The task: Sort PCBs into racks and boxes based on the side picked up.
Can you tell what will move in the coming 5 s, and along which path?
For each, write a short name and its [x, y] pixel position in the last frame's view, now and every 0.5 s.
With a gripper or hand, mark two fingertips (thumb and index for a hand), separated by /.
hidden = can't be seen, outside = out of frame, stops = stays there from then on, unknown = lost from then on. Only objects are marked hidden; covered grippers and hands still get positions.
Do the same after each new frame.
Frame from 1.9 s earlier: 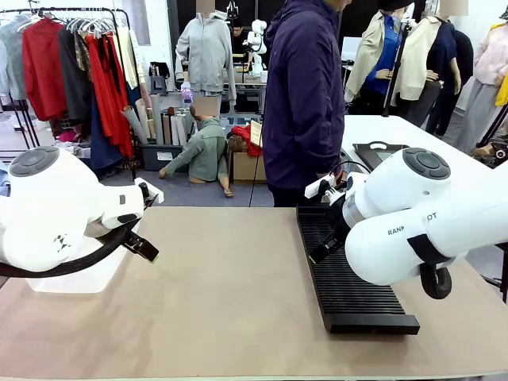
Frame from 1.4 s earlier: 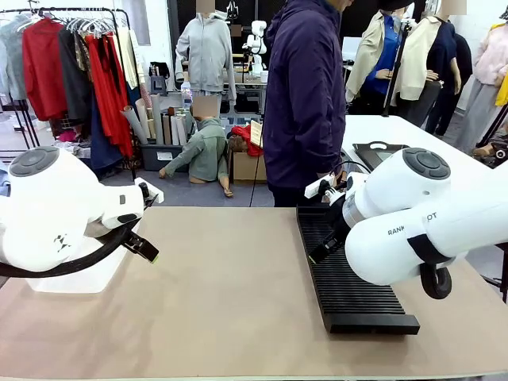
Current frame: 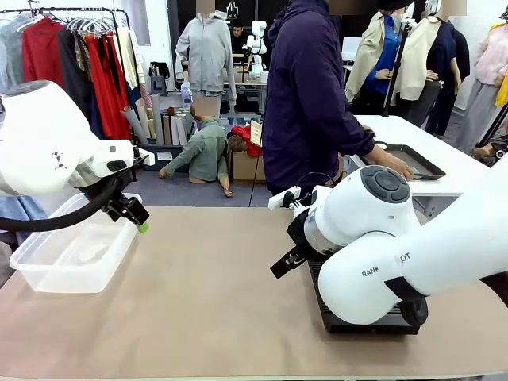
black tray: [399, 161] [386, 152] [372, 143] [352, 138] [304, 148] [255, 162] [238, 180] [235, 187] stops
green circuit board: [411, 170] [391, 159] [370, 148] [342, 141] [282, 150] [226, 165] [210, 182] [214, 186] [229, 169] [234, 169] [233, 181]
green circuit board: [391, 157] [381, 149] [371, 141] [356, 136] [315, 148] [271, 164] [255, 181] [253, 188] stops
hand on the left: [413, 172]/[409, 179] [384, 161]/[379, 169] [355, 151]/[349, 158] [319, 142]/[312, 150] [251, 144]/[246, 153] [199, 155]/[196, 163] [213, 173]/[194, 178] [217, 177]/[202, 179] [227, 160]/[216, 164] [235, 158]/[222, 162] [234, 167]/[222, 171]
hand on the right: [371, 133]/[375, 140] [369, 128]/[372, 134] [367, 122]/[369, 128] [363, 121]/[363, 127] [345, 137]/[342, 144] [306, 156]/[309, 165] [292, 174]/[294, 183] [289, 181]/[292, 190] [292, 179]/[295, 189] [291, 178]/[294, 188] [287, 177]/[291, 187]
robot's left gripper: [146, 231]/[120, 220] [146, 232]/[120, 220] [140, 220]/[116, 213] [129, 187]/[115, 195] [103, 167]/[98, 187] [73, 168]/[75, 193] stops
robot's right gripper: [304, 255]/[276, 273] [304, 255]/[276, 273] [331, 218]/[301, 229] [360, 203]/[342, 192] [385, 179]/[384, 149] [404, 179]/[410, 147] stops

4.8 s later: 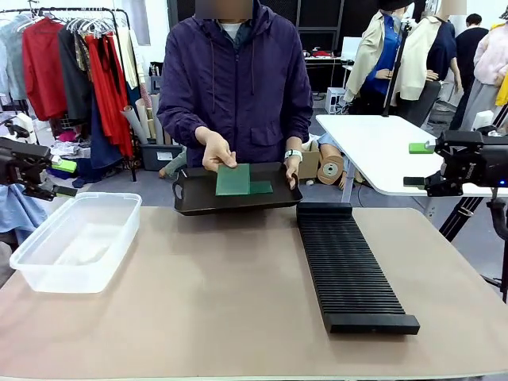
green circuit board: [233, 179] [231, 186] [226, 193] [223, 195] [221, 195] [217, 195] [214, 198] stops
green circuit board: [254, 187] [251, 187] [250, 191] [251, 189] [257, 191] [262, 191] stops
hand on the left: [235, 165]/[223, 169] [233, 171]/[220, 174] [229, 178]/[216, 181] [226, 179]/[213, 183] [225, 179]/[211, 183] [221, 179]/[208, 183] [218, 182]/[207, 185] stops
hand on the right: [289, 178]/[292, 188] [286, 177]/[290, 188] [287, 182]/[289, 192] [288, 181]/[290, 191] [295, 183]/[298, 194] [300, 184]/[302, 196] stops
robot's left gripper: [74, 169]/[76, 193] [74, 169]/[76, 193] [108, 162]/[110, 187] [141, 162]/[142, 187] [167, 167]/[169, 193] [196, 173]/[196, 200] [213, 178]/[212, 204] [216, 183]/[215, 204] [218, 190]/[218, 198] [218, 195]/[218, 195] [217, 196]/[217, 196]

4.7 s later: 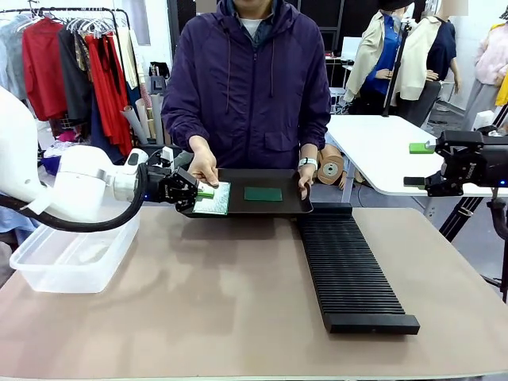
black tray: [247, 193] [245, 192] [245, 191] [241, 191] [240, 191] [239, 190] [241, 189] [246, 186] [248, 183] [240, 184] [237, 185]
green circuit board: [212, 198] [211, 198] [212, 198] [212, 198] [197, 193] [181, 188] [151, 185] [112, 192] [95, 205] [98, 222] [102, 233]
green circuit board: [263, 194] [261, 193] [260, 191] [258, 191] [257, 191] [257, 191] [258, 190] [264, 188] [266, 185] [258, 184] [255, 186]
hand on the left: [217, 185]/[204, 184] [216, 186]/[203, 184] [214, 172]/[202, 178] [186, 179]/[179, 185] [184, 178]/[177, 184] [181, 178]/[175, 183] [182, 183]/[175, 183] [189, 182]/[183, 181] [192, 177]/[186, 179] [183, 178]/[176, 178] [180, 180]/[174, 181]
hand on the right: [302, 187]/[304, 198] [299, 185]/[302, 197] [298, 183]/[300, 194] [295, 182]/[298, 193] [295, 182]/[297, 193] [294, 182]/[296, 193] [296, 183]/[297, 194] [302, 181]/[303, 192] [304, 179]/[305, 190] [296, 177]/[298, 188] [294, 179]/[295, 190]
robot's left gripper: [218, 195]/[217, 196] [217, 196]/[217, 196] [217, 196]/[217, 196] [217, 196]/[217, 196] [217, 196]/[217, 196] [205, 188]/[205, 189] [151, 182]/[151, 183] [109, 190]/[108, 190] [100, 202]/[100, 202] [103, 221]/[102, 221] [108, 234]/[107, 235]

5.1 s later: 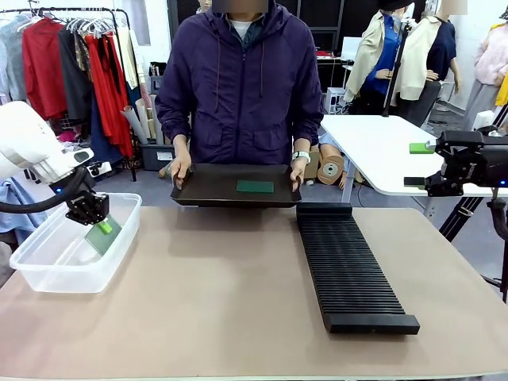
green circuit board: [103, 235] [100, 240] [96, 249] stops
green circuit board: [255, 187] [255, 187] [253, 188] [254, 190] [252, 194] [254, 190] [256, 186] [254, 178] [249, 167] [245, 164] [241, 172]
hand on the left: [179, 181]/[173, 181] [178, 183]/[171, 182] [179, 183]/[171, 183] [181, 185]/[172, 184] [179, 183]/[171, 183] [179, 183]/[171, 183] [179, 183]/[171, 183] [179, 184]/[171, 185] [177, 185]/[169, 185] [175, 186]/[167, 186] [173, 187]/[164, 186]
hand on the right: [294, 179]/[294, 190] [293, 180]/[294, 191] [291, 181]/[298, 191] [244, 178]/[273, 191] [247, 183]/[273, 194] [250, 182]/[271, 190] [253, 181]/[269, 187] [251, 172]/[264, 178] [245, 161]/[257, 165] [240, 157]/[252, 160] [236, 164]/[248, 167]
robot's left gripper: [109, 235]/[108, 236] [107, 240]/[101, 242] [107, 225]/[87, 231] [100, 208]/[71, 214] [100, 210]/[71, 216] [102, 211]/[73, 218] [114, 182]/[97, 203] [87, 151]/[90, 182] [92, 139]/[98, 171] stops

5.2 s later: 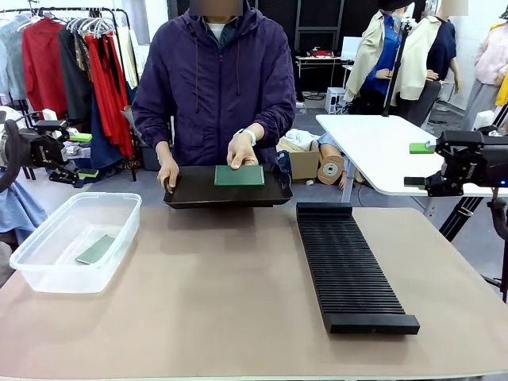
black tray: [229, 187] [225, 190] [221, 194] [223, 194] [224, 194] [226, 194] stops
green circuit board: [240, 175] [240, 180] [242, 185] [245, 186] [250, 186] [255, 186] [259, 186] [261, 185] [264, 184] stops
hand on the left: [171, 187]/[163, 187] [169, 191]/[159, 190] [164, 194]/[155, 193] [165, 194]/[157, 193] [167, 194]/[158, 193] [168, 193]/[159, 192] stops
hand on the right: [234, 167]/[247, 170] [235, 172]/[247, 174] [238, 176]/[250, 179] [240, 177]/[252, 179] [245, 177]/[257, 179] [250, 177]/[261, 179] [253, 177]/[264, 179] [255, 177]/[266, 179] [258, 176]/[267, 178] stops
robot's right gripper: [404, 181]/[410, 149] [404, 181]/[410, 149] [401, 183]/[406, 151] [363, 190]/[366, 159] [334, 192]/[334, 164] [322, 196]/[322, 168] [315, 198]/[315, 170] [294, 196]/[294, 170] [279, 192]/[279, 166] [275, 188]/[275, 163] [270, 180]/[270, 167]

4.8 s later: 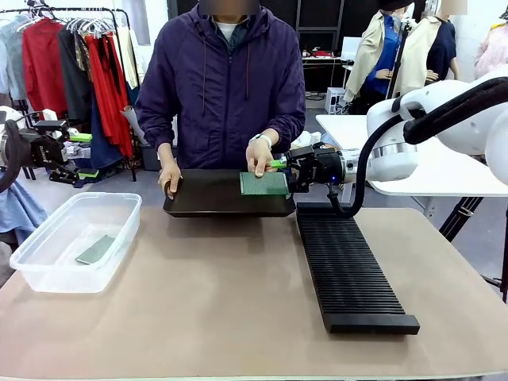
black tray: [229, 193] [228, 192] [228, 192] [228, 192] [227, 192] [223, 190] [218, 187] [214, 195] [216, 191] [219, 187] [221, 183]
green circuit board: [264, 183] [261, 178] [261, 178] [262, 178] [262, 178] [262, 178] [262, 178] [262, 178] [290, 182] [317, 186] [340, 189]
hand on the left: [172, 192]/[164, 191] [171, 191]/[163, 190] [171, 191]/[163, 190] [171, 191]/[163, 190] [170, 190]/[162, 190] [167, 188]/[159, 187] [164, 186]/[155, 183] [159, 194]/[150, 190] [161, 189]/[153, 187] [164, 185]/[155, 183] [166, 182]/[157, 180]
hand on the right: [259, 175]/[268, 177] [256, 169]/[267, 171] [256, 169]/[267, 171] [256, 169]/[267, 171] [256, 165]/[266, 170] [281, 169]/[283, 183] [274, 178]/[277, 190] [271, 189]/[274, 200] [276, 184]/[276, 195] [281, 179]/[278, 190] [285, 175]/[280, 187]
robot's right gripper: [272, 182]/[272, 164] [269, 177]/[269, 171] [269, 175]/[269, 174] [269, 175]/[269, 174] [269, 175]/[269, 174] [269, 175]/[269, 174] [269, 175]/[269, 175] [270, 175]/[270, 175] [294, 168]/[294, 168] [329, 170]/[329, 169] [350, 190]/[350, 189]

